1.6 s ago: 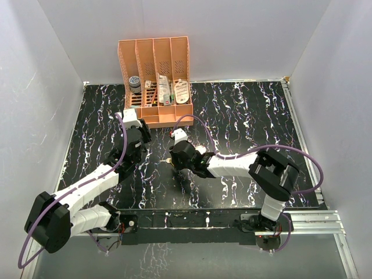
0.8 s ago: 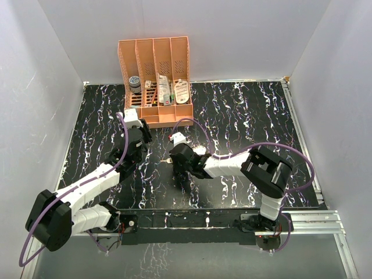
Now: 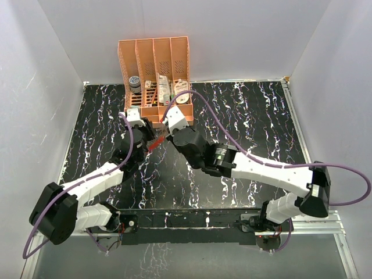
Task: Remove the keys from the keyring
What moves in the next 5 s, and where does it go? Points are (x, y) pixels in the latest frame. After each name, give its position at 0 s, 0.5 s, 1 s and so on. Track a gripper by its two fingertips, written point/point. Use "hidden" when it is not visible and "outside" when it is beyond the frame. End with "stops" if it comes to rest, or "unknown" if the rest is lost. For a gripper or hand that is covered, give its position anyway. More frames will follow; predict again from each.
metal keyring holder with red handle: (159, 140) (172, 142) (186, 144) (196, 143) (194, 132) (194, 128) (195, 134) (195, 145) hidden hidden (191, 146)
robot's left gripper: (144, 122)/(150, 121) (146, 106)/(152, 104) (169, 99)/(175, 102) (195, 103)/(195, 105) (195, 116)/(199, 126) (193, 121)/(198, 131) (199, 121)/(203, 132) (198, 130)/(200, 140) (196, 130)/(198, 141) (194, 120)/(198, 131) (192, 119)/(197, 130)
robot's right gripper: (177, 131)/(178, 130) (199, 141)/(200, 140) (208, 136)/(210, 134) (206, 130)/(207, 129) (205, 127)/(207, 126) (204, 125)/(206, 124) (203, 125)/(205, 124) (203, 126)/(205, 125) (202, 126)/(204, 125) (199, 128)/(201, 127) (197, 129)/(199, 128)

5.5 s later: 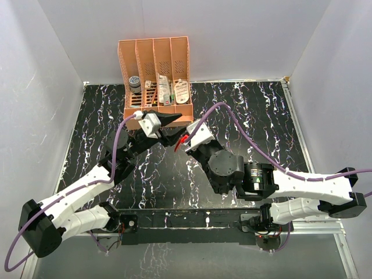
metal keyring holder with red handle: (181, 141) (185, 147) (186, 140) (186, 133) (186, 129) (186, 129) (186, 130) hidden hidden (190, 133) (193, 133)
robot's left gripper: (182, 115)/(189, 125) (175, 110)/(183, 120) (181, 113)/(187, 123) (183, 120)/(188, 131) (188, 123)/(193, 134) (191, 121)/(195, 133) (191, 122)/(195, 134) (195, 125)/(197, 132) (196, 127)/(196, 129) (191, 122)/(192, 124) (192, 124)/(193, 126)
robot's right gripper: (196, 129)/(198, 128) (196, 129)/(198, 128) (195, 130)/(196, 129) (195, 128)/(197, 128) (195, 128)/(196, 127) (195, 128)/(197, 127) (196, 128)/(198, 127) (195, 129)/(197, 128) (198, 127)/(200, 126) (198, 125)/(206, 121) (207, 120)/(215, 117)

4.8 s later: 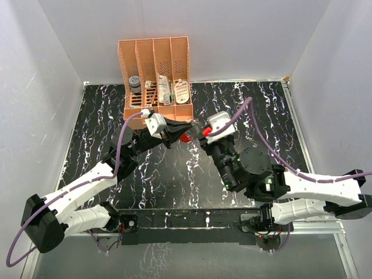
metal keyring holder with red handle: (191, 133) (196, 135) (196, 139) (196, 146) (198, 150) (198, 153) (199, 159) (199, 157) (199, 153) stops
key with yellow head: (189, 121) (191, 123) (194, 125) (192, 132) (196, 139) hidden hidden hidden (199, 142) stops
robot's left gripper: (191, 123)/(192, 125) (194, 126)/(195, 128) (196, 127)/(197, 129) (199, 138)/(199, 140) (200, 141)/(200, 143) (203, 147)/(203, 149) (203, 152)/(202, 154) (203, 150)/(202, 151) (202, 145)/(201, 147) stops
robot's right gripper: (201, 121)/(210, 117) (206, 130)/(216, 125) (194, 135)/(202, 130) (190, 118)/(198, 113) (196, 135)/(201, 129) (186, 150)/(189, 146) (194, 143)/(196, 140) (192, 145)/(193, 143) (193, 146)/(194, 145) (191, 148)/(195, 143) (194, 142)/(195, 141)

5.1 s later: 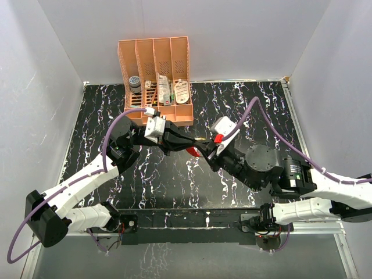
metal keyring holder with red handle: (199, 150) (203, 152) (203, 152) (204, 153) (204, 152) (208, 150) (210, 146) (205, 134) (207, 148) (205, 147) (204, 146)
key with yellow head: (199, 139) (200, 142) (200, 142) (206, 140) (211, 136) (210, 137) (209, 136) (208, 128) stops
robot's left gripper: (202, 143)/(201, 145) (202, 145)/(202, 147) (204, 145)/(204, 147) (205, 145)/(205, 147) (206, 146)/(205, 148) (207, 139)/(205, 150) (206, 133)/(206, 142) (203, 121)/(205, 130) (206, 132)/(206, 140) (205, 138)/(205, 144) (208, 136)/(208, 141)
robot's right gripper: (194, 142)/(196, 140) (215, 122)/(219, 119) (198, 138)/(204, 131) (196, 142)/(201, 136) (197, 140)/(198, 139) (201, 137)/(202, 135) (206, 129)/(207, 127) (209, 127)/(210, 126) (205, 128)/(207, 126) (206, 128)/(207, 126) (209, 125)/(210, 123)

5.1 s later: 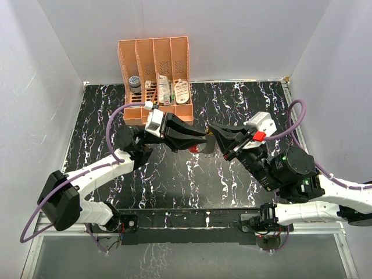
metal keyring holder with red handle: (203, 146) (209, 148) (207, 152) (207, 151) (204, 141) (191, 133) (183, 127) (182, 127) (182, 129) (183, 131) (184, 133)
key with yellow head: (208, 130) (209, 130) hidden hidden (214, 121) (203, 123) (195, 122) (193, 124) (192, 128) (194, 130) (195, 131)
robot's left gripper: (208, 135)/(208, 140) (211, 134)/(210, 138) (214, 135)/(213, 140) (216, 133)/(215, 138) (213, 125)/(213, 127) (202, 120)/(203, 122) (193, 115)/(194, 117) (188, 114)/(189, 116) (191, 117)/(192, 119) (193, 119)/(194, 121) (194, 120)/(195, 122)
robot's right gripper: (209, 124)/(211, 123) (209, 123)/(211, 121) (206, 123)/(207, 122) (205, 123)/(207, 122) (208, 123)/(210, 122) (207, 126)/(210, 124) (199, 127)/(205, 122) (205, 134)/(209, 131) (193, 137)/(200, 132) (185, 139)/(195, 131) (191, 135)/(200, 128)

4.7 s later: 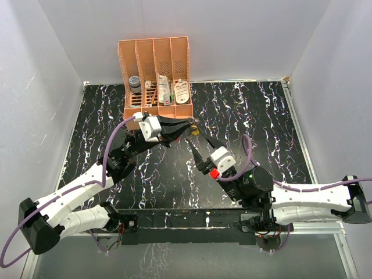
robot's right gripper: (187, 137)/(198, 129) (191, 135)/(200, 128) (189, 136)/(196, 130) (189, 135)/(196, 130) (193, 133)/(201, 127) (192, 134)/(200, 128) (191, 135)/(199, 128) (188, 135)/(196, 129) (189, 133)/(191, 131) (194, 132)/(195, 131) (193, 133)/(195, 131)

